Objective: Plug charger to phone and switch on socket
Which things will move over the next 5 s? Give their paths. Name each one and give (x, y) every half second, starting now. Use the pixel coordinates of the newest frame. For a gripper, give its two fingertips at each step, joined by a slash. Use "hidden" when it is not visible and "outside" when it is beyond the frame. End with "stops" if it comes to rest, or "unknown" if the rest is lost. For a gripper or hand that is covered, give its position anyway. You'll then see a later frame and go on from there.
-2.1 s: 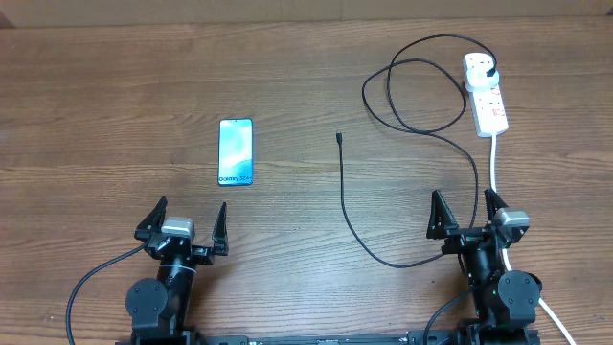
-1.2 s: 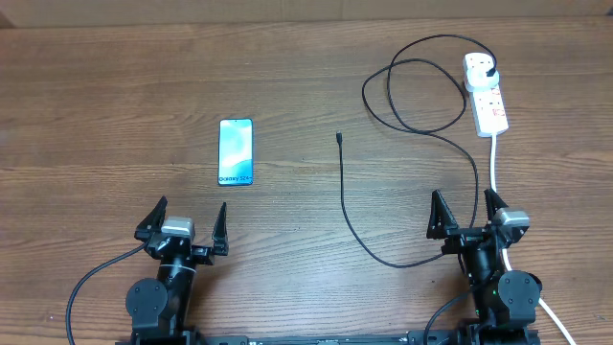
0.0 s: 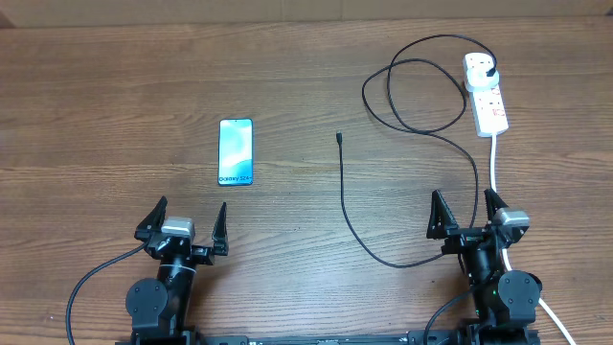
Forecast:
robot's left gripper: (167, 199)/(219, 204) (167, 199)/(219, 204) (167, 199)/(219, 204) (167, 199)/(219, 204) (167, 198)/(219, 204) (167, 198)/(219, 204) (162, 195)/(216, 200) (155, 177)/(211, 182) (160, 148)/(213, 152) (177, 114)/(227, 116) (203, 105)/(246, 106)
robot's right gripper: (437, 193)/(485, 190) (438, 193)/(485, 190) (437, 193)/(485, 190) (437, 193)/(485, 190) (438, 193)/(485, 190) (439, 191)/(488, 187) (440, 190)/(489, 186) (440, 190)/(490, 185) (442, 174)/(493, 171) (433, 144)/(482, 147) (414, 137)/(457, 144)

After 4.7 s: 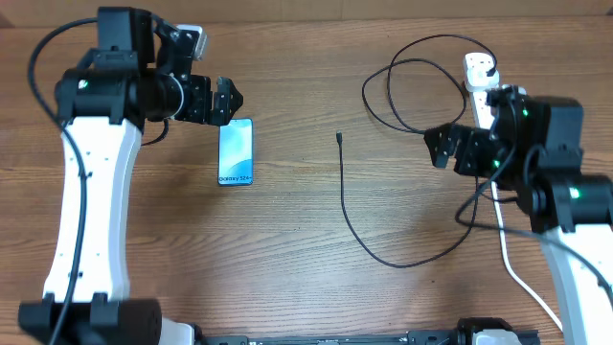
robot's left gripper: (187, 96)/(236, 101) (206, 118)/(247, 113) (207, 126)/(248, 119) (220, 139)/(261, 134) (208, 142)/(250, 137) (210, 152)/(250, 148) (214, 155)/(252, 153) (219, 153)/(247, 152) (221, 153)/(247, 152) (222, 153)/(248, 151) (222, 146)/(247, 144)
robot's right gripper: (427, 134)/(474, 140) (410, 138)/(452, 145) stops

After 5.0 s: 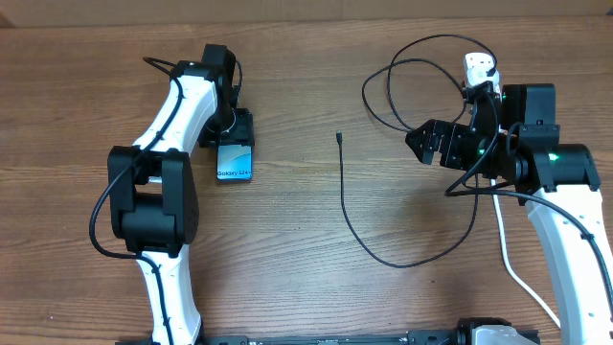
Galaxy phone with blue screen: (235, 147) (234, 146) (241, 127) (263, 132) (282, 135) (288, 136) (289, 135) (287, 135) (275, 130) (293, 126) (288, 129)
robot's left gripper: (222, 146)/(247, 144) (220, 144)/(246, 142) (230, 125)/(255, 114) (254, 142)/(272, 120) (274, 149)/(290, 125) (281, 148)/(296, 124) (283, 148)/(299, 124) (283, 148)/(299, 125) (266, 143)/(280, 118) (291, 140)/(302, 111) (285, 140)/(296, 112)
robot's right gripper: (409, 139)/(451, 145) (409, 139)/(451, 145) (406, 131)/(444, 143) (399, 113)/(430, 139) (328, 122)/(358, 140) (309, 134)/(334, 149) (299, 142)/(318, 153) (300, 138)/(321, 150) (349, 109)/(370, 127) (361, 109)/(381, 128) (358, 112)/(379, 131)

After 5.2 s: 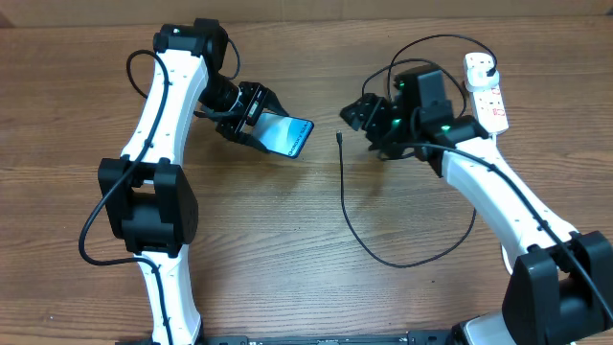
Galaxy phone with blue screen: (280, 133) (269, 135) (269, 135) (271, 136) (276, 139) (279, 144) (282, 147) (290, 135) (310, 96) (316, 65) (310, 62)
robot's left gripper: (270, 146)/(283, 121) (258, 148)/(271, 123) (259, 148)/(271, 123) (265, 150)/(278, 126) (270, 151)/(284, 127) (270, 151)/(284, 127) (279, 138)/(279, 137) (272, 132)/(274, 130) (269, 111)/(281, 99) (282, 74)/(291, 55) (299, 56)/(306, 35)
robot's right gripper: (342, 115)/(366, 132) (310, 122)/(335, 135) (290, 130)/(314, 141) (274, 143)/(292, 150) (280, 143)/(291, 148) (282, 146)/(287, 148) (284, 148)/(285, 149) (298, 137)/(298, 137) (314, 96)/(314, 96) (325, 66)/(325, 66) (312, 64)/(312, 64)

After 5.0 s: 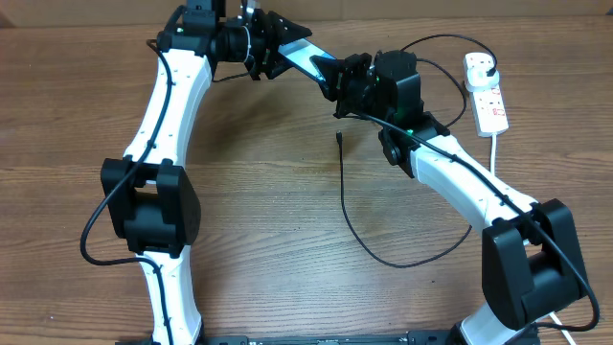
Galaxy phone with blue screen: (310, 62) (306, 62) (310, 51) (310, 51) (303, 52) (272, 77) (269, 103) (230, 101) (237, 115) stops
robot's left gripper: (299, 56)/(306, 35) (297, 53)/(302, 37) (301, 35)/(302, 34) (303, 34)/(303, 34) (293, 37)/(293, 37) (269, 63)/(269, 63) (270, 86)/(270, 85) (233, 86)/(233, 85) (238, 100)/(238, 100) stops
robot's right gripper: (312, 64)/(312, 64) (309, 67)/(309, 67) (312, 59)/(312, 59) (305, 60)/(304, 70) (300, 62)/(304, 94) (336, 95)/(351, 115) (349, 124)/(372, 132) (338, 134)/(355, 136) (336, 128)/(345, 128) (337, 136)/(345, 136) (343, 140)/(344, 140)

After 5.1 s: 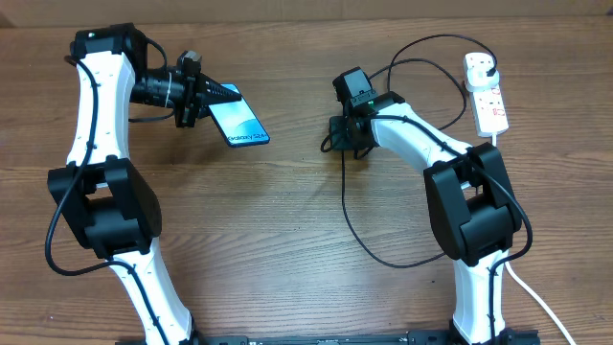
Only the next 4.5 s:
Galaxy phone with blue screen: (237, 115) (236, 116) (236, 116) (236, 116) (236, 116) (236, 116) (235, 116) (235, 102) (236, 83) (237, 75)
black charger cable plug: hidden hidden (339, 126) hidden hidden hidden hidden (305, 136) (289, 134) (276, 132)
robot's left gripper: (238, 100)/(238, 100) (238, 101)/(238, 101) (237, 101)/(237, 101) (237, 101)/(237, 101) (237, 101)/(237, 101) (237, 101)/(237, 101) (237, 100)/(237, 100) (238, 84)/(238, 84) (237, 55)/(237, 55) (238, 53)/(238, 53)
robot's right gripper: (343, 140)/(344, 140) (341, 144)/(341, 144) (344, 131)/(344, 131) (344, 155)/(344, 155) (344, 159)/(347, 159) (342, 162)/(345, 163) (332, 159)/(332, 159) (303, 136)/(303, 136) (293, 149)/(293, 149) (280, 140)/(280, 140)

